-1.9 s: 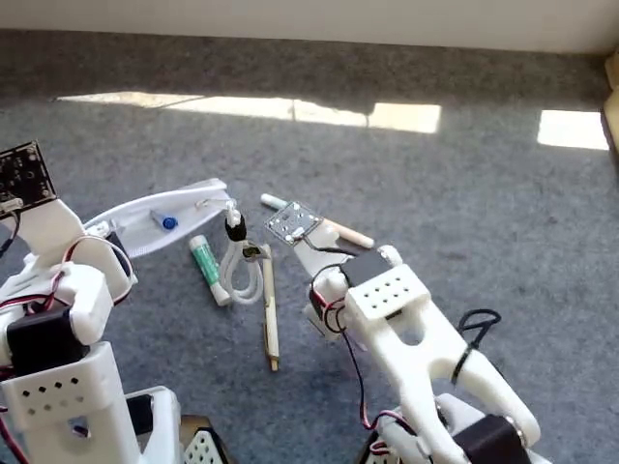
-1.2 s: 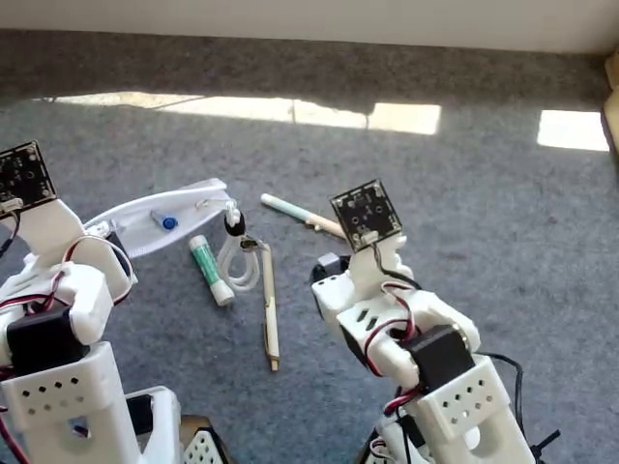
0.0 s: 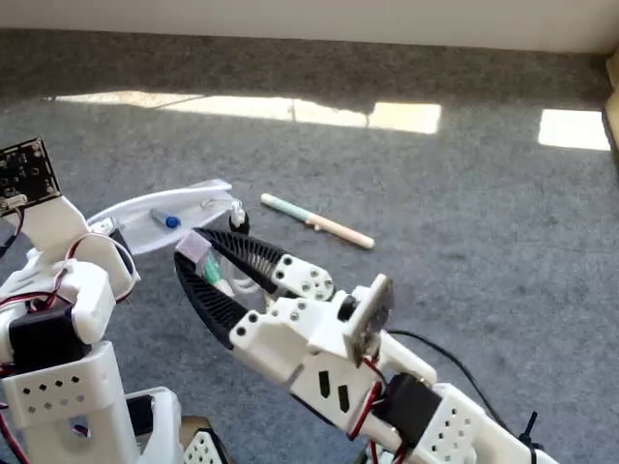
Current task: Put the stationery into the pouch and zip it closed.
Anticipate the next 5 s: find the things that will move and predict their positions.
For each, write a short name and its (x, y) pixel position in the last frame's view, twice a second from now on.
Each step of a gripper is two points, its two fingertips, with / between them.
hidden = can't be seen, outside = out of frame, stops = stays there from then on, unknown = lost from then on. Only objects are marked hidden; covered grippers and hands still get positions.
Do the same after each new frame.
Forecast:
lilac eraser: (193, 247) (152, 232) (157, 222) (162, 213) (165, 205) hidden hidden hidden hidden hidden hidden
left gripper: (106, 235)/(116, 232) (107, 234)/(117, 231) (108, 234)/(118, 231) (109, 234)/(118, 231) (110, 234)/(120, 231) (113, 234)/(122, 231) (112, 234)/(122, 231) (105, 235)/(115, 232) (99, 236)/(108, 233) (97, 237)/(107, 234) (93, 239)/(103, 235)
right gripper: (179, 255)/(199, 231) (138, 240)/(158, 216) (143, 229)/(163, 207) (148, 218)/(168, 198) (152, 210)/(173, 192) (151, 218)/(179, 193) (178, 206)/(210, 179) (248, 177)/(286, 156) (290, 186)/(329, 171) (283, 211)/(320, 196) (280, 215)/(314, 199)

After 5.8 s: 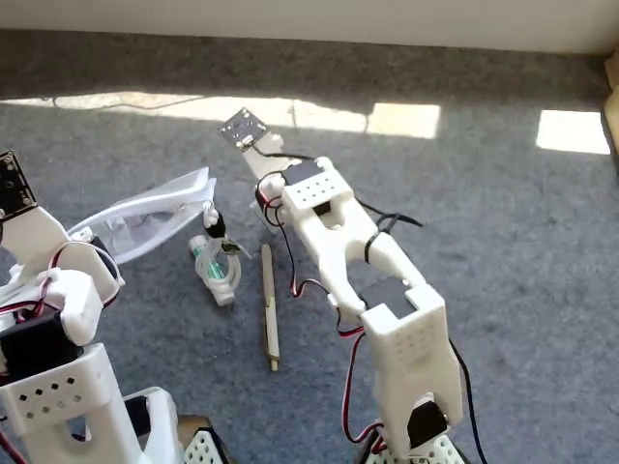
white mesh zipper pouch: (146, 218) (146, 218) (146, 218) (146, 218) (146, 218) (148, 218) (153, 219) (159, 219) (177, 209) (183, 188) (184, 180)
pastel green and pink pen: (317, 221) (320, 223) (327, 234) (339, 245) (343, 238) hidden hidden (338, 220) (349, 216) (350, 207) (290, 162)
blue pen: (155, 220) (155, 220) (155, 220) (155, 220) (155, 220) (157, 220) (164, 218) (171, 217) (188, 214) (181, 211) (178, 210)
left gripper: (87, 242)/(97, 238) (87, 242)/(97, 238) (87, 242)/(97, 238) (87, 242)/(97, 238) (87, 242)/(97, 238) (90, 240)/(99, 237) (96, 238)/(106, 234) (102, 235)/(112, 232) (115, 210)/(125, 207) (116, 181)/(126, 178) (118, 167)/(127, 164)
right gripper: (275, 221)/(305, 204) (279, 220)/(303, 206) (291, 224)/(308, 213) (307, 225)/(320, 217) (311, 227)/(324, 218) (312, 231)/(326, 223) (315, 213)/(329, 206) (317, 195)/(331, 189) (322, 171)/(339, 165) (325, 165)/(349, 156) (275, 126)/(305, 120)

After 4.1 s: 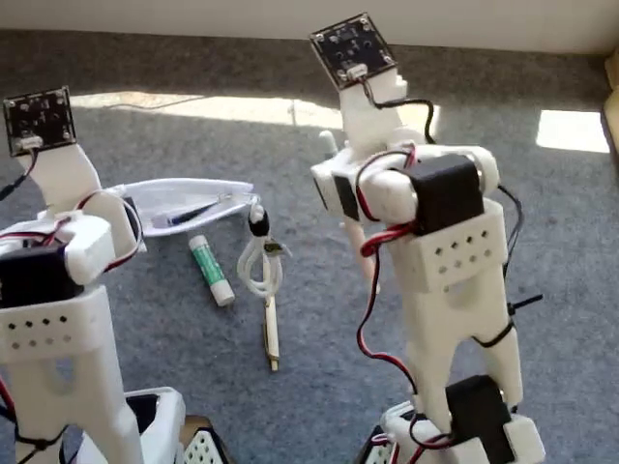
white mesh zipper pouch: (182, 207) (184, 183) (184, 180) (184, 180) (184, 180) (184, 180) (184, 180) (181, 180) (147, 180) (134, 181) (129, 182)
pastel green and pink pen: (352, 215) (349, 205) (275, 151) (223, 125) (198, 125) (204, 133) hidden hidden hidden hidden hidden
blue pen: (192, 214) (178, 210) (178, 210) (178, 210) (178, 210) (178, 210) hidden hidden hidden hidden hidden
left gripper: (118, 204)/(128, 201) (116, 175)/(126, 172) (118, 165)/(128, 162) (118, 165)/(128, 162) (118, 165)/(128, 162) (118, 165)/(128, 162) (118, 165)/(128, 162) (116, 168)/(125, 165) (80, 176)/(89, 172) (66, 182)/(76, 178) (61, 187)/(71, 182)
right gripper: (323, 166)/(341, 160) (326, 164)/(351, 156) (262, 117)/(293, 111) (213, 96)/(243, 91) (185, 102)/(214, 96) (189, 111)/(218, 102) (192, 114)/(221, 98) (205, 134)/(235, 117) (244, 196)/(272, 180) (254, 233)/(282, 218) (255, 260)/(284, 247)

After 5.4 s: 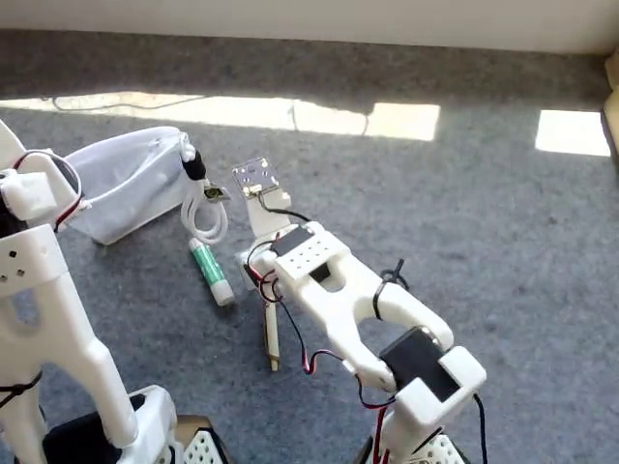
white mesh zipper pouch: (125, 184) (125, 184) (125, 184) (135, 183) (152, 181) (169, 179) (196, 181) stops
beige ballpoint pen: (271, 307) (282, 316) (293, 325) (302, 321) (311, 309) (319, 296) (325, 276) (296, 228) (248, 172) (208, 132) (209, 123)
left gripper: (57, 190)/(67, 186) (57, 190)/(67, 186) (57, 190)/(67, 186) (68, 188)/(78, 183) (86, 183)/(96, 180) (105, 179)/(114, 176) (131, 178)/(141, 175) stops
right gripper: (256, 282)/(286, 270) (264, 285)/(286, 275) (271, 288)/(286, 280) (281, 281)/(293, 275) (293, 269)/(305, 263) (304, 256)/(317, 251) (310, 228)/(325, 224) (280, 187)/(301, 180) (240, 135)/(267, 128) (205, 102)/(238, 95) (206, 93)/(233, 86)

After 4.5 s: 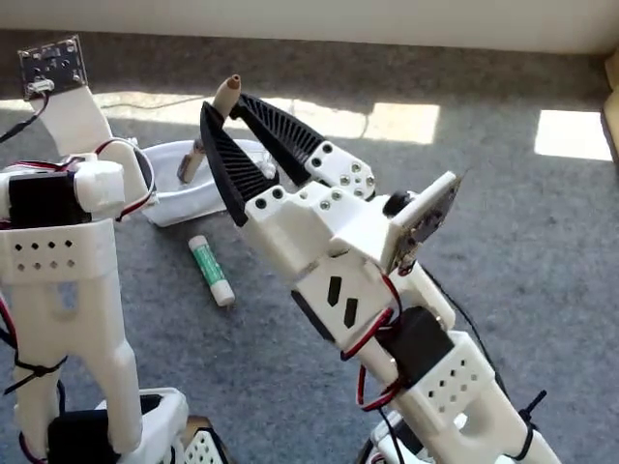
white mesh zipper pouch: (199, 181) (199, 180) (198, 180) (197, 180) (197, 180) (196, 180) (141, 182) (108, 191) (75, 200) (48, 208) (48, 208)
beige ballpoint pen: (208, 132) (209, 123) (207, 119) (208, 124) hidden hidden hidden hidden hidden hidden hidden
left gripper: (134, 178)/(144, 175) (134, 178)/(144, 175) (132, 179)/(141, 176) (131, 179)/(140, 176) (131, 179)/(140, 176) (130, 179)/(139, 176) (75, 188)/(85, 184) outside outside outside outside
right gripper: (205, 102)/(238, 95) (206, 93)/(233, 86) (209, 86)/(235, 81) (209, 93)/(236, 86) (216, 115)/(258, 99) (237, 91)/(274, 78) (270, 61)/(279, 61) (243, 141)/(258, 134) (217, 222)/(238, 208) (196, 285)/(223, 266) (202, 282)/(230, 263)

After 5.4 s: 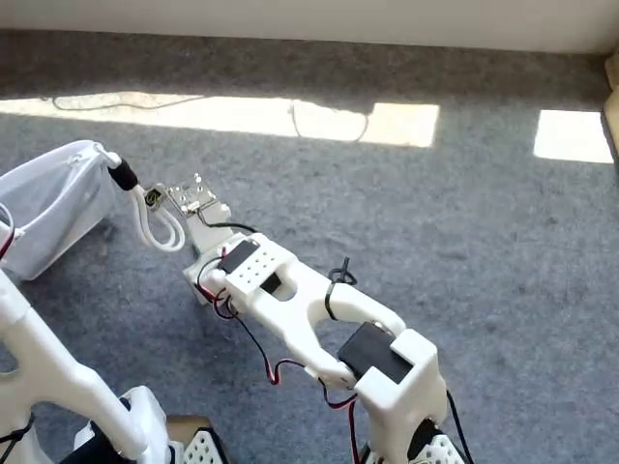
white mesh zipper pouch: (48, 208) (48, 208) (48, 208) (51, 209) (55, 211) (57, 210) (58, 210) (61, 209) (71, 206) (143, 189) (178, 183)
green and white glue stick: hidden hidden hidden (271, 257) (281, 251) (288, 246) (288, 245) (289, 245) (288, 250) (293, 232) (299, 225)
left gripper: outside outside outside outside outside (1, 227)/(9, 221) (2, 227)/(10, 221) (5, 225)/(13, 220) (16, 221)/(25, 216) (84, 198)/(94, 193) (116, 193)/(126, 189)
right gripper: (210, 280)/(237, 262) (226, 271)/(250, 255) (241, 263)/(264, 247) (252, 258)/(272, 243) (256, 256)/(275, 239) (262, 248)/(280, 232) (268, 244)/(285, 229) (272, 241)/(289, 227) (272, 245)/(288, 232) (276, 225)/(293, 213) (281, 218)/(300, 206)

